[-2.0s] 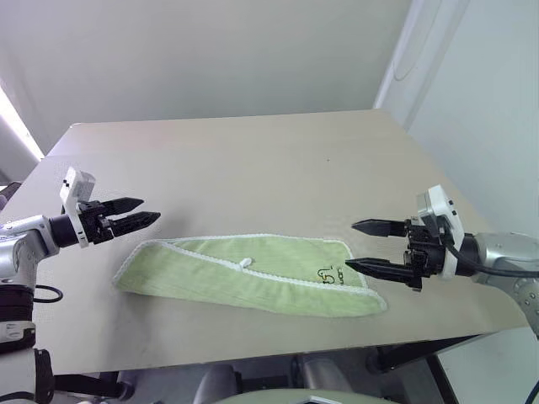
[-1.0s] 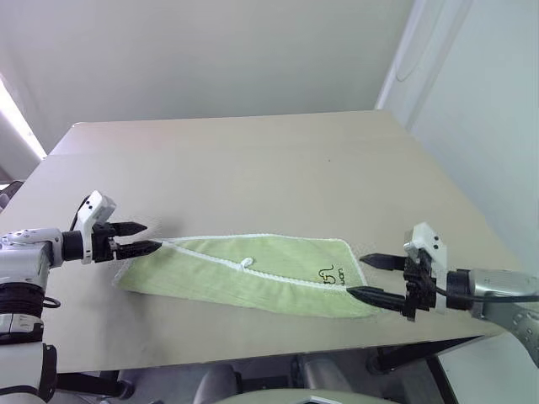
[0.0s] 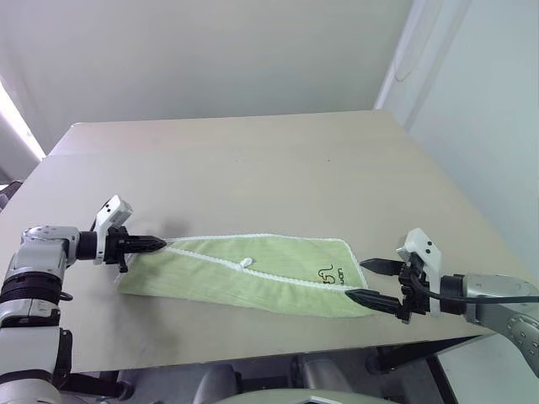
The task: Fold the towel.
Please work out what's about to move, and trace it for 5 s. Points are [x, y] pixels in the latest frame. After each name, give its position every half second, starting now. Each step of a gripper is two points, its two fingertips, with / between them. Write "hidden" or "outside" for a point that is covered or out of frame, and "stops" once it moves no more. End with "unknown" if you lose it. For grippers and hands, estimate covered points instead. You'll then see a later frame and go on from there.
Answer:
light green towel: [252, 274] [245, 269] [246, 269] [246, 270] [254, 197] [266, 168] [249, 226] [239, 257] [243, 261] [248, 255] [248, 256]
left gripper: [165, 242]/[167, 244] [152, 232]/[154, 234] [156, 234]/[157, 236] [156, 234]/[157, 236] [160, 139]/[161, 141] [160, 116]/[162, 118] [147, 196]/[148, 198] [120, 234]/[121, 237] [133, 224]/[135, 226] [146, 208]/[153, 212] [154, 205]/[168, 213]
right gripper: [359, 263]/[344, 292] [360, 263]/[346, 293] [357, 262]/[343, 285] [354, 268]/[349, 274] [372, 157]/[370, 160] [382, 129]/[380, 133] [365, 223]/[360, 228] [367, 278]/[362, 284] [365, 263]/[360, 268] [360, 239]/[353, 246] [355, 231]/[344, 241]

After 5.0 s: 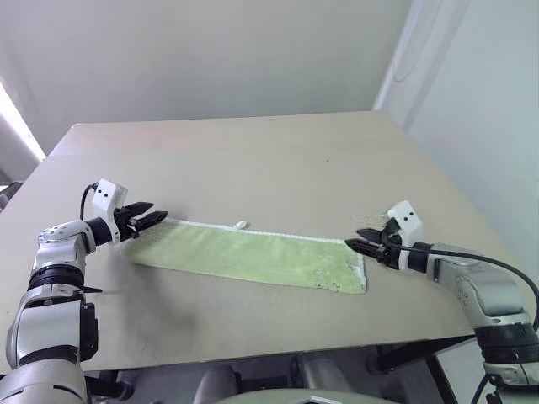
light green towel: [248, 256] [248, 256] [248, 256] [248, 256] [246, 256] [259, 251] [283, 254] [288, 256] [277, 255] [266, 255] [259, 256]
left gripper: [154, 205]/[168, 213] [159, 180]/[176, 198] [189, 196]/[202, 215] [198, 200]/[211, 221] [198, 201]/[211, 221] [197, 198]/[210, 218] [194, 197]/[209, 217] [194, 198]/[209, 217] [195, 199]/[210, 218] [195, 199]/[211, 218] [189, 205]/[205, 222]
right gripper: [355, 231]/[344, 241] [372, 251]/[363, 242] [365, 297]/[356, 286] [354, 291]/[341, 274] [350, 281]/[340, 268] [374, 267]/[369, 262] [402, 258]/[398, 255] [387, 254]/[383, 250] [343, 260]/[339, 258] [299, 267]/[295, 265] [282, 270]/[275, 271]

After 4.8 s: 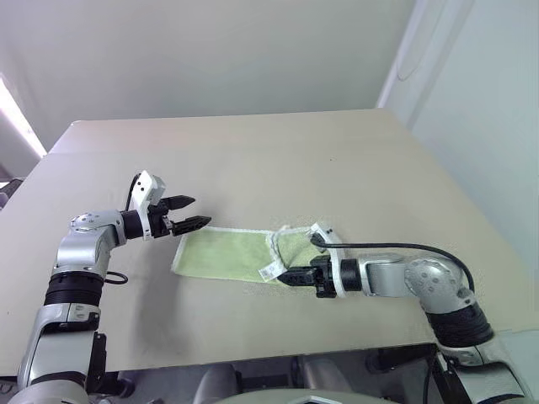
light green towel: [259, 256] [258, 256] [256, 256] [255, 257] [259, 256] [261, 256] [256, 254] [258, 253] [260, 251] [265, 253] [271, 258]
left gripper: [195, 199]/[212, 219] [181, 214]/[195, 227] [166, 228]/[179, 236] [157, 250]/[166, 247] [178, 258]/[187, 255] [193, 261]/[196, 259] [184, 255]/[187, 254] [207, 243]/[209, 243] [229, 231]/[232, 231] [250, 242]/[253, 243] [273, 264]/[275, 265]
right gripper: [280, 279]/[276, 278] [284, 255]/[274, 262] [288, 230]/[272, 246] [288, 211]/[267, 234] [294, 219]/[280, 252] [303, 218]/[290, 251] [306, 222]/[291, 253] [311, 225]/[296, 257] [317, 228]/[301, 260] [330, 230]/[311, 263] [339, 232]/[318, 263]

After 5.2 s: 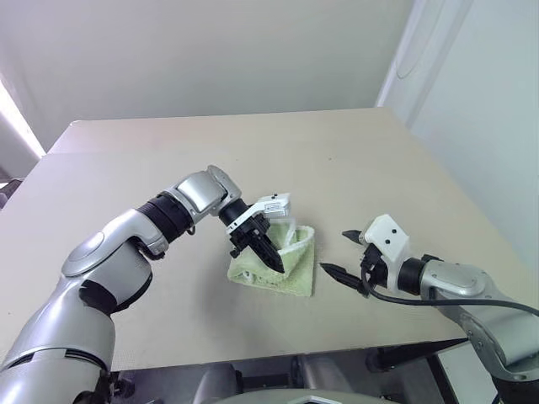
light green towel: [273, 259] [271, 260] [268, 259] [270, 258] [269, 262] [266, 262] [263, 260] stops
left gripper: [282, 271]/[285, 273] [296, 269]/[291, 288] [264, 195]/[264, 224] [261, 216]/[262, 248] [261, 246]/[264, 277] [258, 244]/[259, 274] [227, 206]/[228, 236] [225, 217]/[224, 250] [221, 227]/[221, 262] [224, 221]/[226, 254] [223, 220]/[226, 252]
right gripper: [341, 233]/[319, 263] [344, 234]/[322, 263] [340, 197]/[314, 224] [304, 217]/[284, 247] [289, 243]/[271, 273] [293, 245]/[277, 275] [281, 226]/[268, 263] [259, 246]/[252, 286] [269, 254]/[265, 295] [268, 258]/[267, 300] [264, 251]/[262, 292]

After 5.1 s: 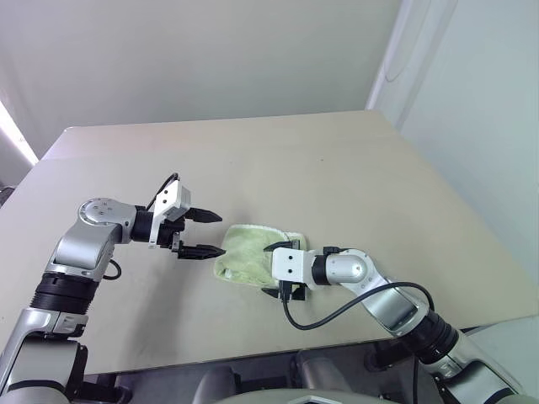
light green towel: [262, 258] [289, 228] [324, 191] [352, 174] [354, 228] [359, 228] [357, 230] stops
left gripper: [222, 220]/[226, 252] [224, 219]/[228, 252] [226, 219]/[231, 251] [229, 219]/[234, 250] [230, 220]/[234, 250] [228, 222]/[232, 252] [228, 221]/[233, 251] [229, 218]/[233, 247] [230, 215]/[233, 243] [229, 207]/[233, 235] [230, 198]/[237, 226]
right gripper: [264, 249]/[261, 290] [294, 224]/[291, 250] [331, 189]/[328, 204] [360, 174]/[357, 181] [358, 227]/[353, 240] [367, 218]/[357, 237] [368, 189]/[347, 210] [358, 206]/[336, 224] [351, 216]/[329, 232] [358, 204]/[335, 216] [358, 188]/[336, 202]

